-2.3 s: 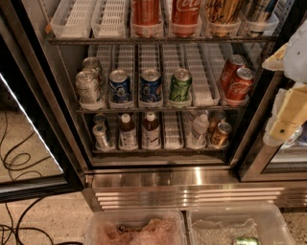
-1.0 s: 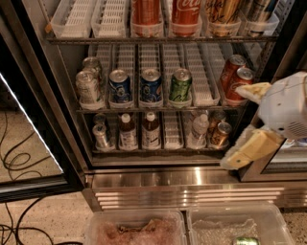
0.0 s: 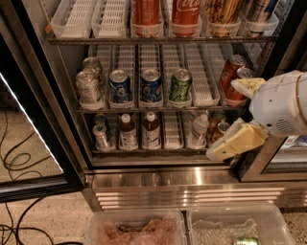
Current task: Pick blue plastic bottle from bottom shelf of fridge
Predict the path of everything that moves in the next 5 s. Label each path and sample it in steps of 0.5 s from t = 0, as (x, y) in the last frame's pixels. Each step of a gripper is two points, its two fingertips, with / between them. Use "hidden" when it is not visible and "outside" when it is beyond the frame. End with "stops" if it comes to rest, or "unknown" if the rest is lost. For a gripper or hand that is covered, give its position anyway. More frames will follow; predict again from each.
robot gripper: (208, 156)/(232, 83) (161, 163)/(201, 99) (118, 157)/(167, 100) (116, 163)/(167, 107) (110, 178)/(162, 125) (100, 196)/(155, 149) (97, 202)/(153, 156) (94, 212)/(150, 168) (95, 218)/(151, 177) (98, 221)/(153, 181) (100, 219)/(154, 180)

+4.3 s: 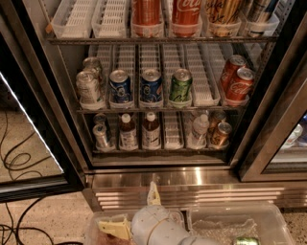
robot gripper: (97, 222)/(153, 182) (99, 220)/(153, 180) (101, 217)/(154, 178) (106, 215)/(158, 179) (104, 213)/(156, 178) (103, 210)/(155, 177) (102, 207)/(153, 174) (101, 204)/(151, 168) (100, 200)/(148, 162) (98, 195)/(145, 157) (98, 189)/(144, 153)

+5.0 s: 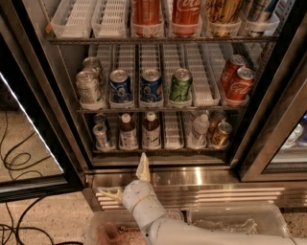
robot gripper: (98, 189)/(144, 153) (99, 181)/(145, 149) (98, 175)/(145, 146) (97, 172)/(143, 144) (95, 169)/(141, 142) (96, 166)/(139, 141) (97, 166)/(139, 143) (98, 166)/(140, 145) (98, 163)/(140, 142) (97, 158)/(139, 137) (96, 157)/(138, 136)

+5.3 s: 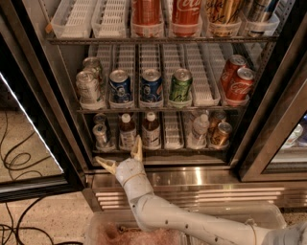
robot gripper: (96, 158)/(139, 135) (97, 155)/(138, 134) (98, 150)/(137, 131) (100, 144)/(136, 128) (100, 141)/(135, 126) (101, 142)/(137, 127) (105, 141)/(139, 128) (110, 138)/(139, 128) (114, 135)/(138, 128) (117, 134)/(138, 129) (117, 134)/(137, 129)

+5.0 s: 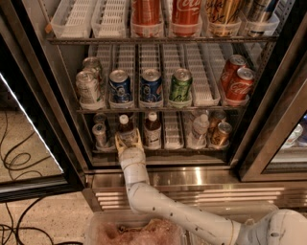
brown tea bottle with white cap: (127, 132) (126, 131) (125, 129) (126, 131) (127, 133) (128, 136) (129, 138) (129, 137) (122, 135) (115, 134) (112, 136)
brown tea bottle with white cap: (127, 117) (127, 117) (127, 117) (127, 117) (127, 117) (127, 117) (127, 117) (127, 117) (127, 117) (127, 119) (127, 124)
robot gripper: (117, 134)/(137, 129) (116, 133)/(137, 128) (115, 131)/(136, 126) (115, 133)/(136, 127) (116, 134)/(137, 127) (117, 135)/(138, 128) (118, 137)/(139, 131) (118, 136)/(139, 130) (111, 136)/(132, 128) (103, 137)/(124, 125) (101, 141)/(120, 126)

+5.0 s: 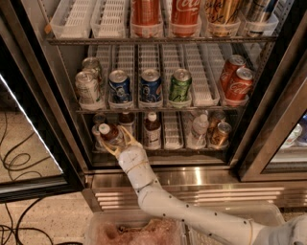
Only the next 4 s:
brown tea bottle with white cap: (112, 136) (113, 140) (113, 140) (115, 143) (117, 146) (118, 148) (118, 147) (121, 152) (124, 167)
brown tea bottle with white cap: (127, 124) (129, 128) (128, 128) (128, 129) stops
robot gripper: (101, 141)/(120, 126) (104, 147)/(122, 130) (102, 147)/(121, 131) (105, 152)/(123, 133) (109, 156)/(124, 136) (111, 158)/(125, 137) (110, 158)/(124, 137) (112, 163)/(127, 141) (116, 179)/(129, 155)

